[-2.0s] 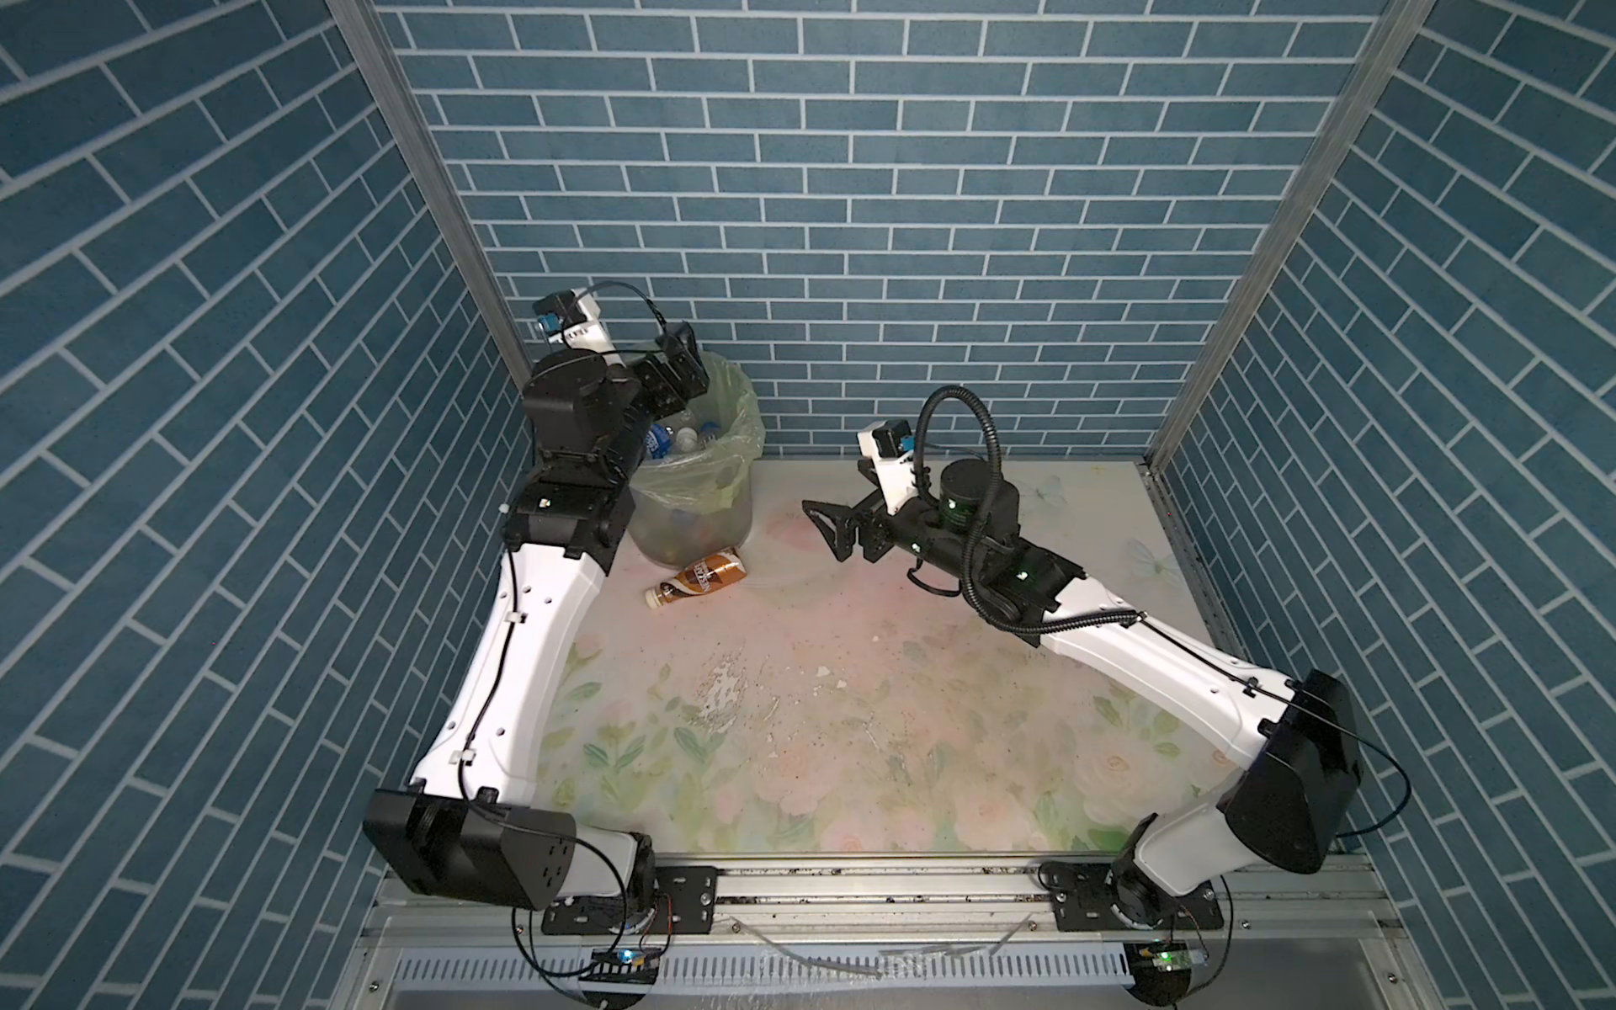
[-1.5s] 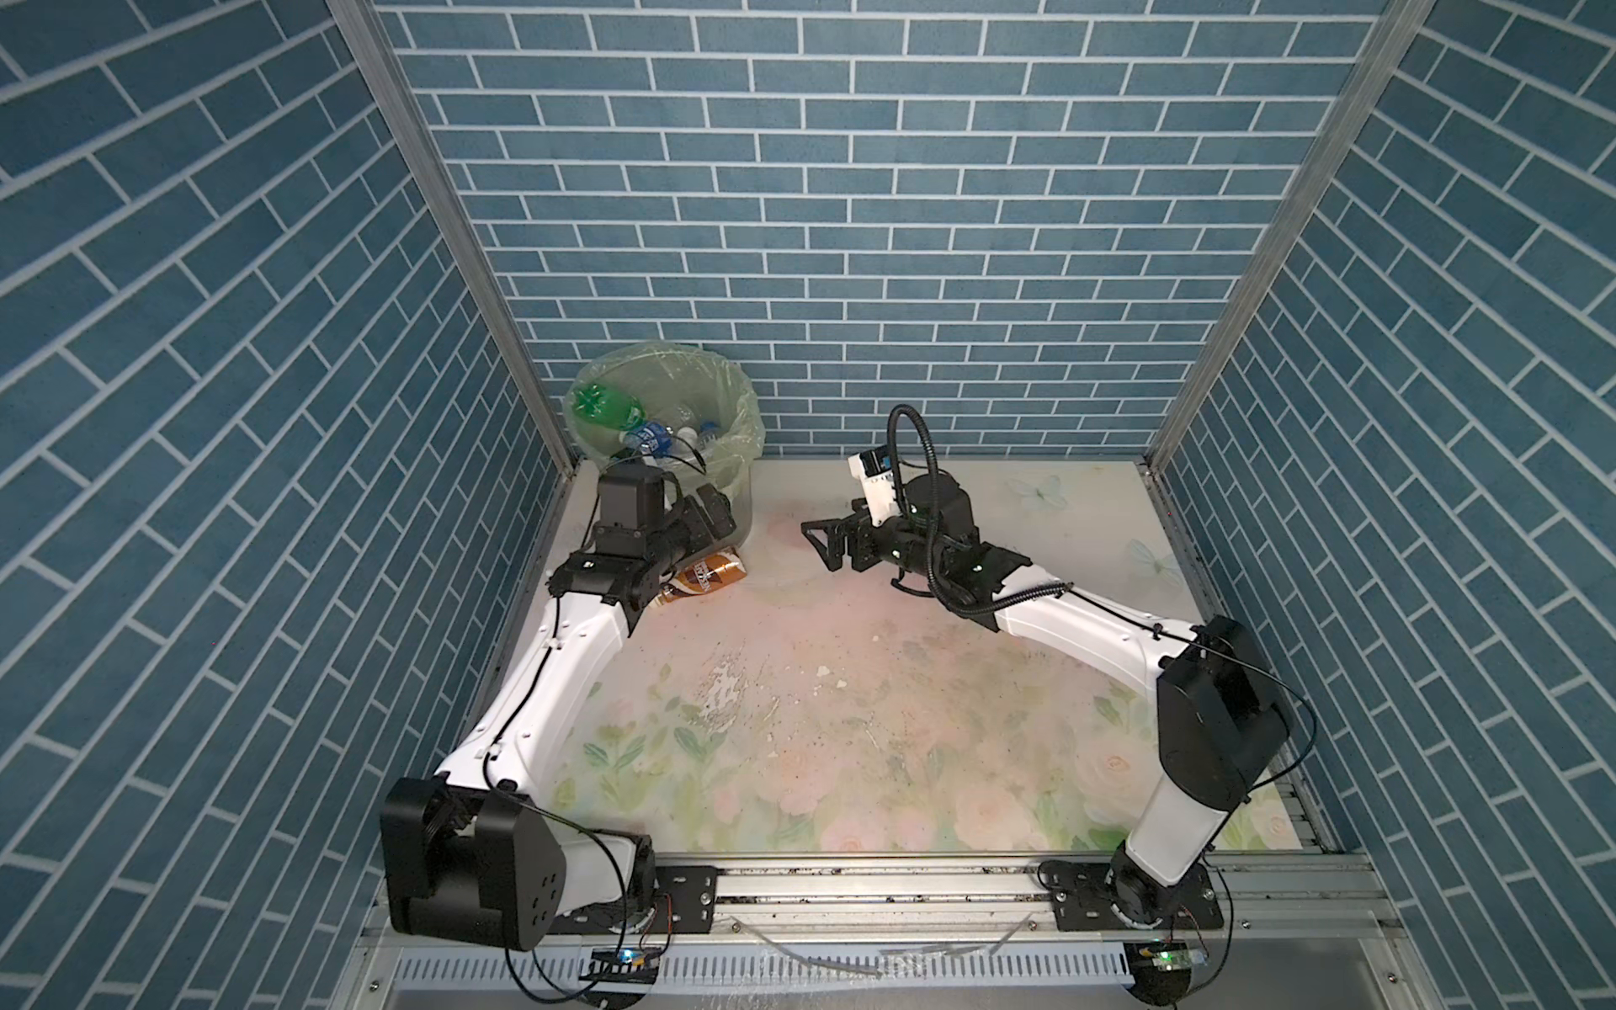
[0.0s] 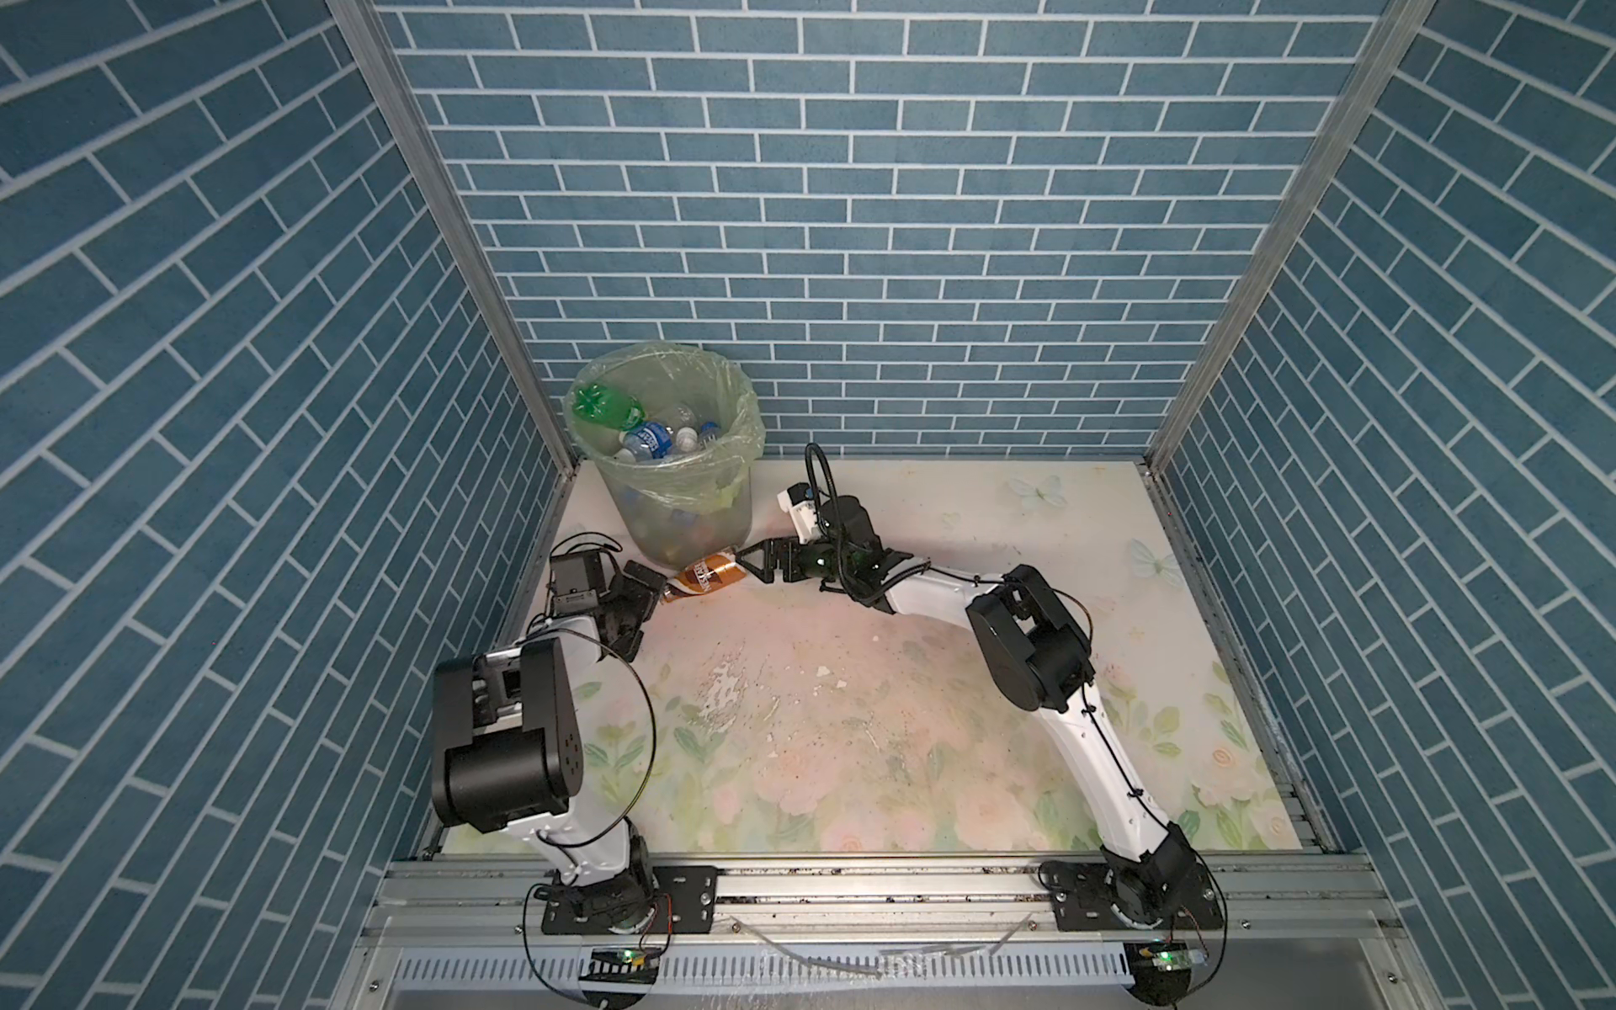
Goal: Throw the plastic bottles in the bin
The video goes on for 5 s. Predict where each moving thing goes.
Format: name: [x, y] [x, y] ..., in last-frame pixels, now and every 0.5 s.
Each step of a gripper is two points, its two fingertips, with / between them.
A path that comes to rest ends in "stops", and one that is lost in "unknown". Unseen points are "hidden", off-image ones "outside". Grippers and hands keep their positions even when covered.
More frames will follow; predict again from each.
brown-labelled plastic bottle: [699, 578] [699, 578] [722, 576] [771, 581] [804, 590] [818, 600] [820, 600] [810, 596] [810, 587] [818, 573] [833, 551]
robot's left gripper: [641, 630]/[663, 577] [637, 607]/[655, 556] [671, 599]/[694, 551] [726, 601]/[758, 563] [764, 611]/[799, 578] [768, 613]/[805, 579] [737, 594]/[775, 557] [721, 624]/[755, 583] [722, 624]/[756, 583] [750, 612]/[782, 572] [784, 551]/[814, 516]
robot's right gripper: [735, 558]/[769, 553] [721, 566]/[754, 563] [733, 567]/[764, 566] [777, 563]/[809, 564] [817, 567]/[851, 569] [851, 584]/[892, 572] [843, 601]/[873, 559] [825, 623]/[840, 577] [823, 615]/[834, 585] [834, 604]/[852, 581] [842, 580]/[863, 560]

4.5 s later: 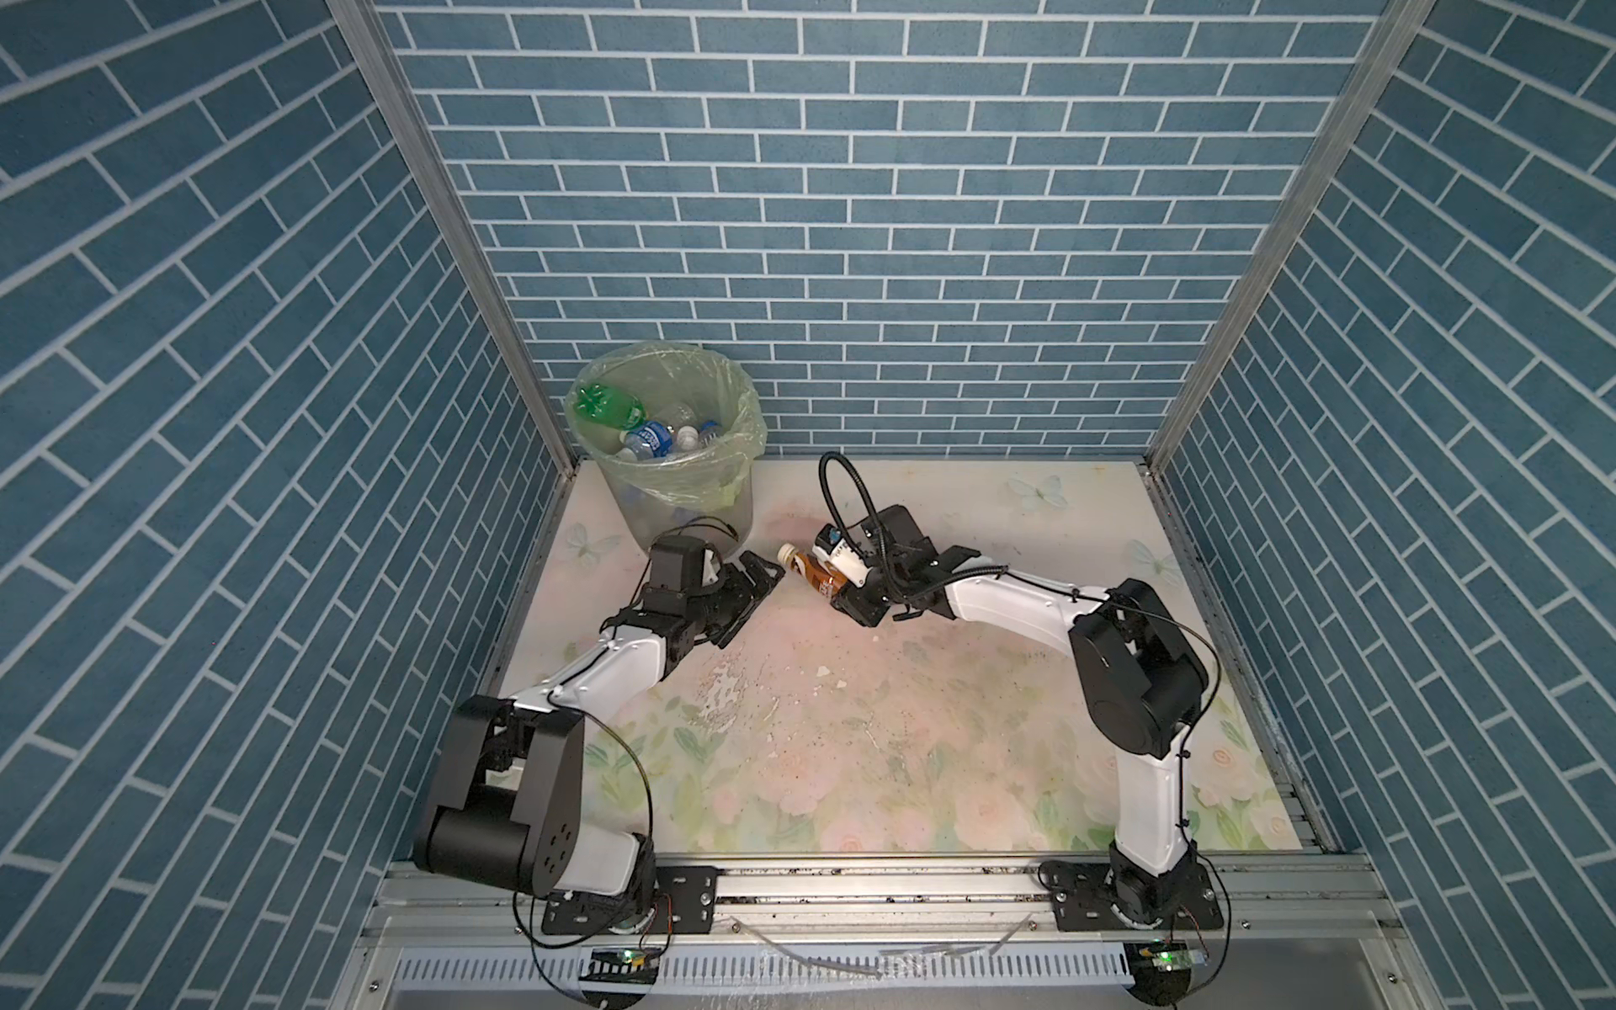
brown-labelled plastic bottle: [818, 573] [833, 551] [833, 538] [808, 501] [783, 464] [712, 356] [649, 273] [692, 409] stops
robot's left gripper: [750, 612]/[782, 572] [784, 551]/[814, 516] [812, 519]/[830, 502] [820, 509]/[834, 498] [801, 459]/[821, 453] [683, 288]/[711, 284] [603, 200]/[636, 196] [624, 350]/[688, 330] [670, 320]/[745, 309] [770, 446]/[835, 469] [678, 541]/[742, 548]
robot's right gripper: [834, 604]/[852, 582] [842, 580]/[863, 560] [838, 577]/[860, 558] [836, 576]/[860, 555] [837, 559]/[883, 522] [825, 481]/[877, 443] [817, 419]/[872, 379] [805, 442]/[857, 405] [815, 464]/[866, 430] [933, 462]/[997, 451] [1076, 523]/[1145, 539]

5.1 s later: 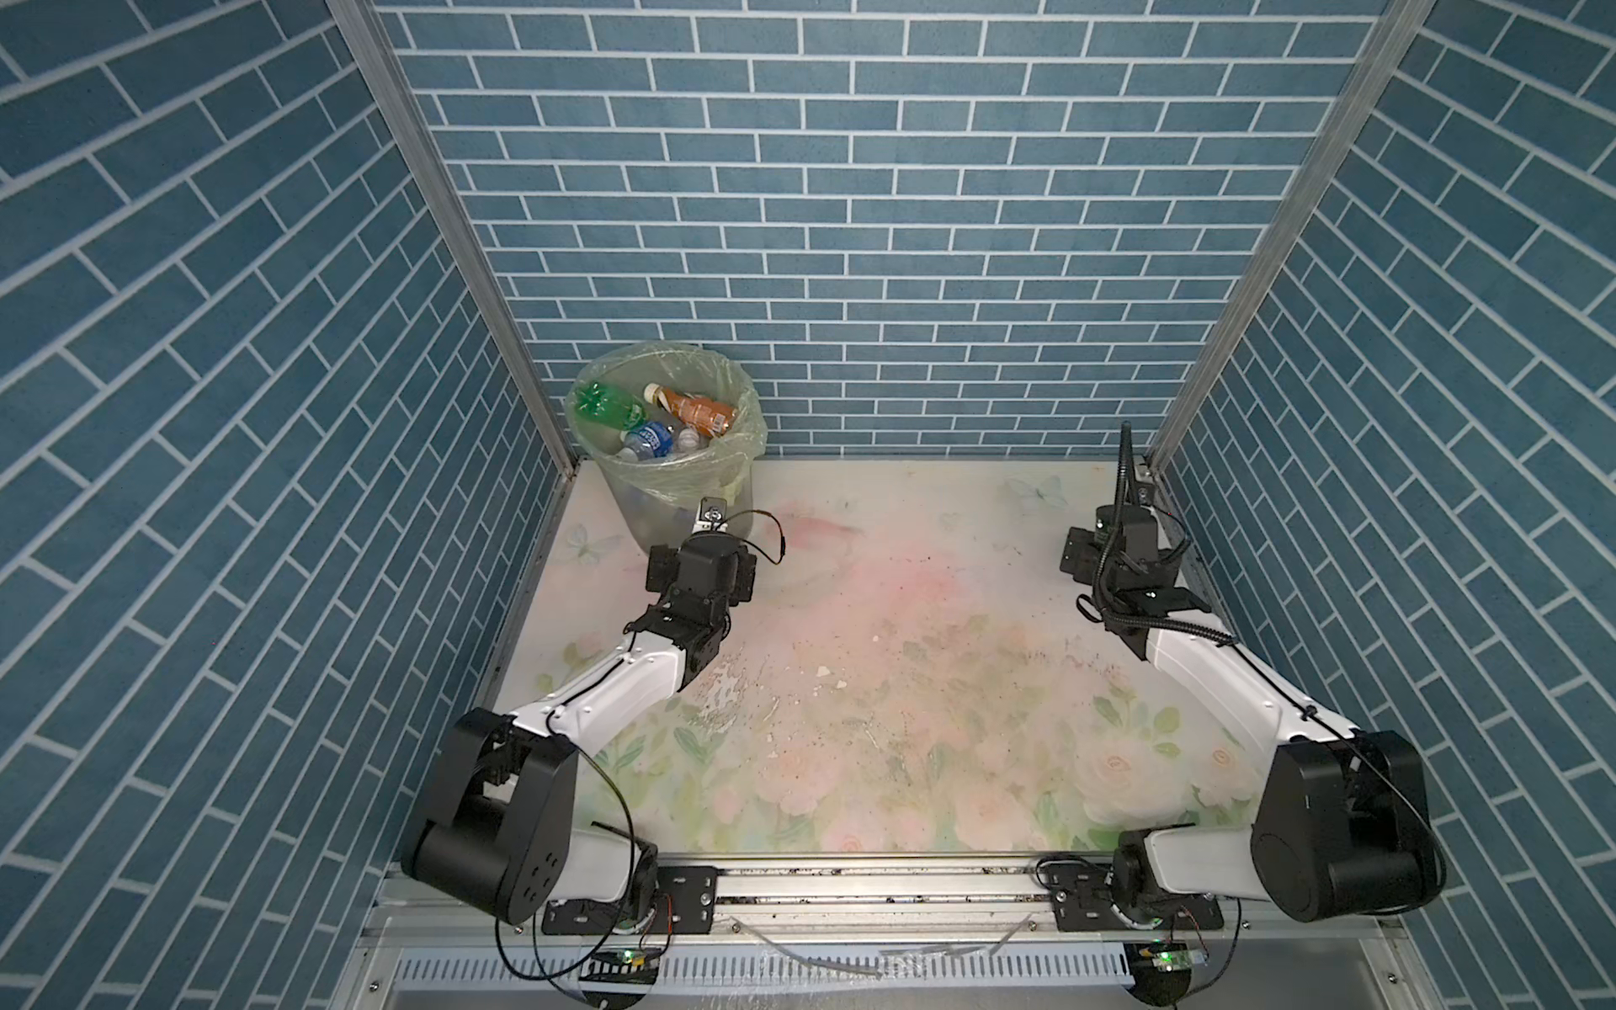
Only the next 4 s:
robot's left gripper: [668, 547]/[732, 553] [610, 573]/[672, 571] [618, 617]/[681, 614] [620, 598]/[683, 594] stops
robot's right gripper: [1084, 537]/[1153, 554] [1104, 578]/[1173, 596] [1110, 595]/[1176, 615] [1111, 593]/[1178, 616] [1099, 589]/[1167, 608] [1094, 587]/[1158, 600] [1075, 598]/[1139, 607] [1076, 602]/[1140, 611] unknown

